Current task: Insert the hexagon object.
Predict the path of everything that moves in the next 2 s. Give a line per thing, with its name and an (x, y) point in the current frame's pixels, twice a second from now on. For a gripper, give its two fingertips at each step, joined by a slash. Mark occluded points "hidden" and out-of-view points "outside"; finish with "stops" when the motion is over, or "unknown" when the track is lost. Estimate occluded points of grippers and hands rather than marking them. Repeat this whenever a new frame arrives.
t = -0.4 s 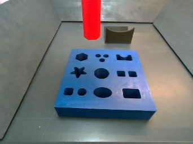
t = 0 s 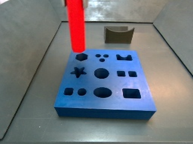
red hexagonal peg: (77, 21) (76, 31) (78, 34) (80, 40) (82, 45)
robot gripper: (66, 5)/(85, 8) (67, 17)/(84, 21) (70, 21)/(85, 25) (73, 27)/(87, 31) (75, 34)/(89, 38)

